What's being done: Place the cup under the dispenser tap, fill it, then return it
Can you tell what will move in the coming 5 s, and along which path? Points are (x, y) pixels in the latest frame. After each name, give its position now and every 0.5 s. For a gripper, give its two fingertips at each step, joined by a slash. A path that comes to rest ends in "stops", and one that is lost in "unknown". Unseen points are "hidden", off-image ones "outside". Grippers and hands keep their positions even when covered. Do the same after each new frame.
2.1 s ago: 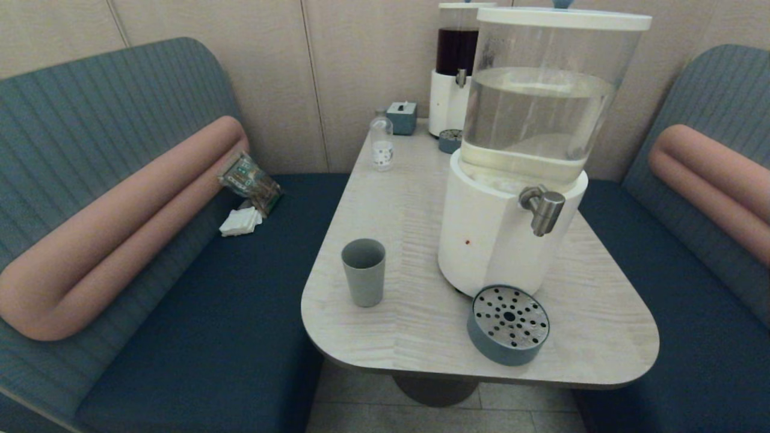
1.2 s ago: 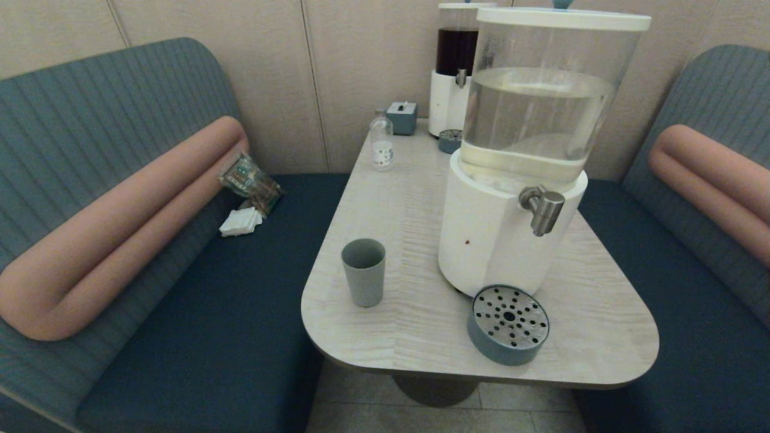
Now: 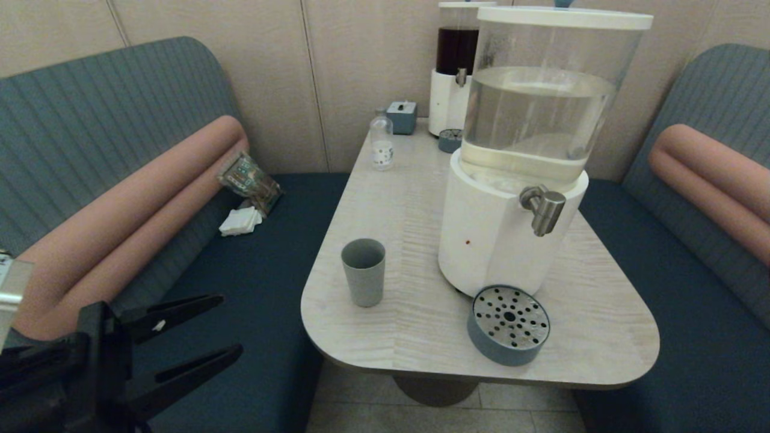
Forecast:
grey-green cup: (365, 272) (365, 272) (365, 272) (365, 272) (365, 272) (364, 269) (363, 266) (366, 267) (383, 270) (422, 273) (469, 274)
robot's left gripper: (217, 294)/(233, 340) (259, 276)/(284, 328) (283, 251)/(309, 295) (307, 259)/(330, 298) (333, 258)/(354, 297) (347, 254)/(367, 290) (355, 249)/(374, 279) (364, 254)/(379, 275) (370, 255)/(386, 282) (428, 257)/(451, 289) (462, 257)/(487, 289)

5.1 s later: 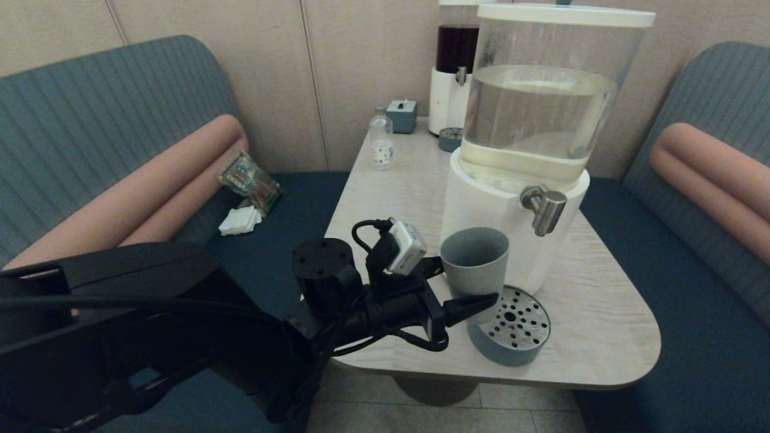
grey-green cup: (475, 274) (498, 281) (505, 283) (512, 285) stops
robot's left gripper: (466, 256)/(491, 288) (488, 265)/(513, 296) (495, 268)/(518, 297) (497, 273)/(520, 301) (498, 275)/(520, 302) (501, 273)/(523, 301) (499, 273)/(521, 301) (498, 272)/(523, 301) (494, 267)/(527, 308) (485, 275)/(522, 322) (472, 283)/(511, 335)

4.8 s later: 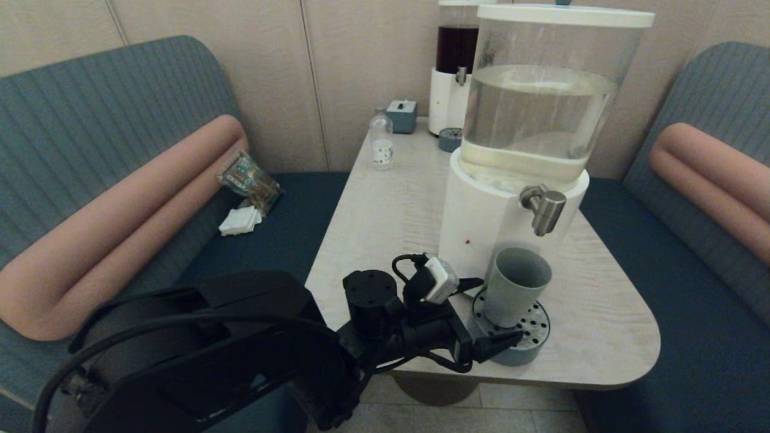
robot's left gripper: (479, 278)/(518, 327) (461, 292)/(501, 349) (477, 292)/(495, 315) (491, 302)/(492, 303) (493, 303)/(493, 304) (496, 304)/(497, 305) (500, 308)/(500, 309) (493, 293)/(494, 294) (312, 183)/(313, 184) outside outside

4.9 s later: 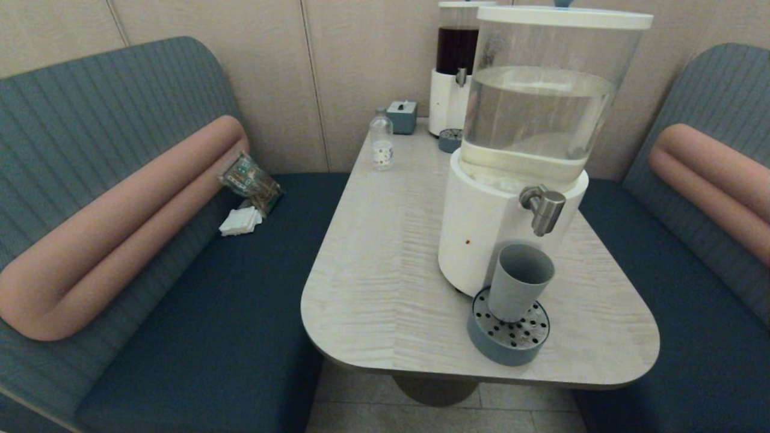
robot's right gripper: outside outside outside outside outside outside outside (762, 98)/(763, 99) (648, 150)/(649, 150) (618, 177)/(619, 177) (587, 189)/(589, 189)

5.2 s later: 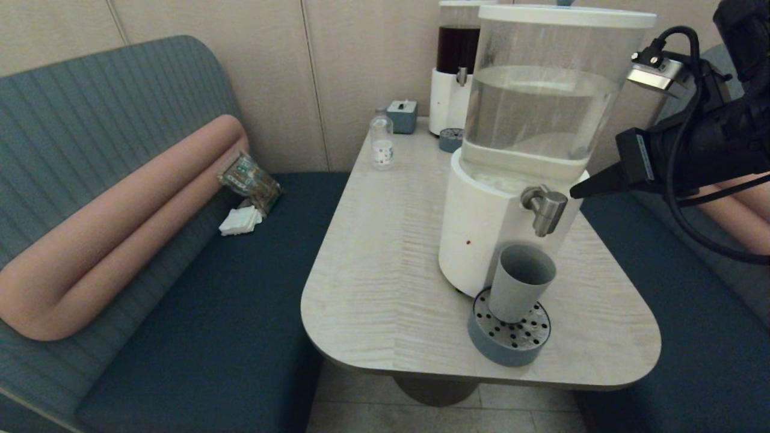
robot's right gripper: (580, 191)/(581, 191) (574, 186)/(575, 186) (566, 185)/(567, 185) (558, 187)/(560, 187) (550, 191)/(551, 191) (541, 192)/(543, 192) (535, 194)/(537, 194) (533, 195)/(534, 195) (537, 191)/(538, 191) (543, 190)/(544, 190) (543, 185)/(544, 185)

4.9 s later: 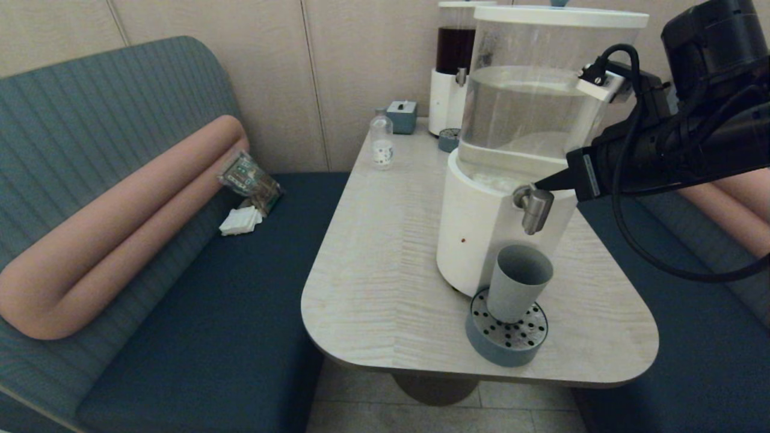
robot's right gripper: (543, 186)/(544, 185) (540, 184)/(542, 184) (533, 187)/(534, 187) (531, 188)/(532, 187) (525, 185)/(526, 184) (532, 170)/(533, 169) (596, 162)/(597, 161) outside outside outside outside

